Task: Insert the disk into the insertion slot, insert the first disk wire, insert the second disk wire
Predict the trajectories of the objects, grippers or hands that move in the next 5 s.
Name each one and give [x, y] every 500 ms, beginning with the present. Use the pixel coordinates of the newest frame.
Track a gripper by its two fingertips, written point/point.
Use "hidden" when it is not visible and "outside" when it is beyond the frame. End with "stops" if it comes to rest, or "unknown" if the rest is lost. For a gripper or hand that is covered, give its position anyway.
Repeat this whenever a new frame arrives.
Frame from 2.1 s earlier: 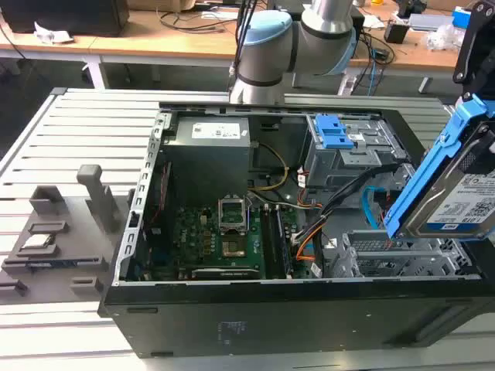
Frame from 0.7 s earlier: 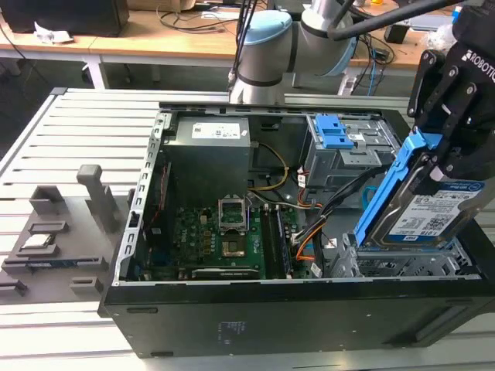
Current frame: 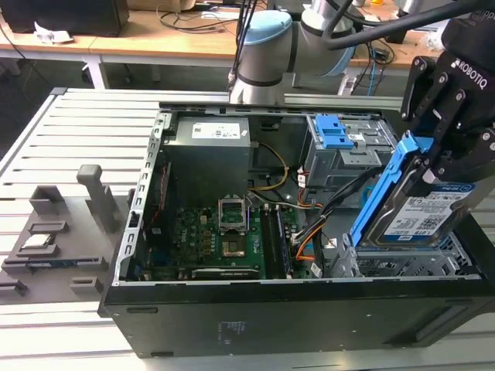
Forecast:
hard disk in blue caddy: [421, 196] [418, 200] [414, 206] [410, 212] [406, 218] [402, 224] [394, 238] [389, 249] [384, 258] stops
gripper: [330, 191]/[336, 211] [328, 195]/[334, 215] [326, 203]/[332, 223] [324, 209]/[329, 229] [322, 215]/[327, 235] [320, 220]/[326, 240] [320, 219]/[326, 240] [320, 218]/[326, 242] [323, 229]/[323, 230] stops

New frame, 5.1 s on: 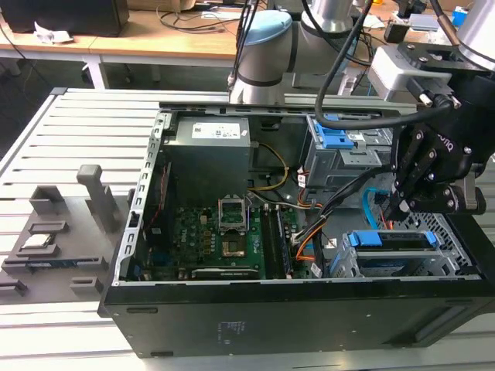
gripper: [329, 232]/[329, 232] [349, 227]/[349, 227] [349, 203]/[349, 204] [348, 202]/[348, 202] [348, 202]/[348, 202] [346, 195]/[351, 210] [344, 200]/[350, 215] [344, 204]/[349, 219] [345, 208]/[348, 216] [346, 211]/[347, 214] [353, 229]/[354, 233]

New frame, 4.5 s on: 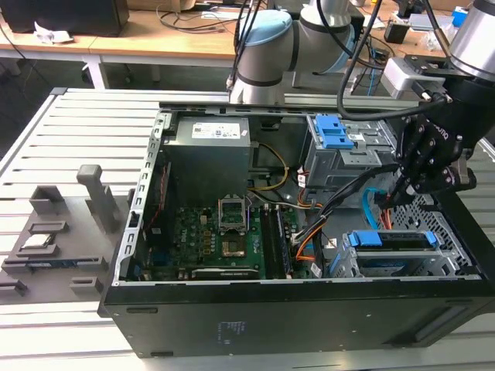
red and orange power wire: [387, 213] [393, 217] [397, 220] stops
gripper: [346, 211]/[347, 214] [353, 229]/[354, 233] [356, 238]/[357, 243] [357, 240]/[359, 245] [357, 240]/[358, 244] [356, 240]/[358, 244] [357, 240]/[359, 245] [356, 243]/[358, 247] [355, 245]/[356, 249] [353, 243]/[357, 251] [357, 235]/[360, 244]

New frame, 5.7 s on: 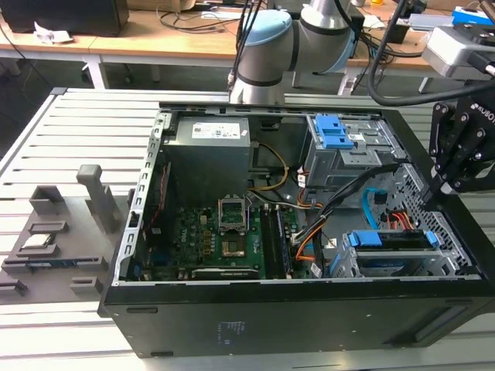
blue SATA data cable: [371, 205] [371, 205] [371, 205] [371, 205] [371, 205] [372, 206] [374, 209] [378, 211] [380, 212] stops
gripper: [368, 215]/[368, 215] [368, 215]/[368, 215] [365, 208]/[371, 221] [322, 201]/[325, 214] [315, 206]/[319, 219] [316, 211]/[317, 215] [320, 224]/[321, 228] [328, 233]/[329, 237] [332, 237]/[333, 241] [337, 239]/[338, 243] [336, 241]/[337, 245]

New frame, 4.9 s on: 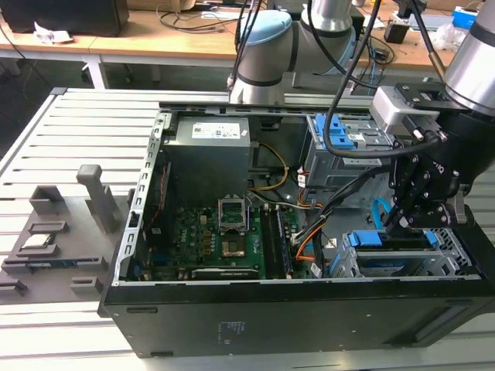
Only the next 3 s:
gripper: [336, 241]/[338, 245] [336, 243]/[337, 247] [336, 244]/[337, 248] [336, 241]/[339, 250] [342, 225]/[345, 233] [349, 214]/[349, 214] [349, 214]/[349, 214]

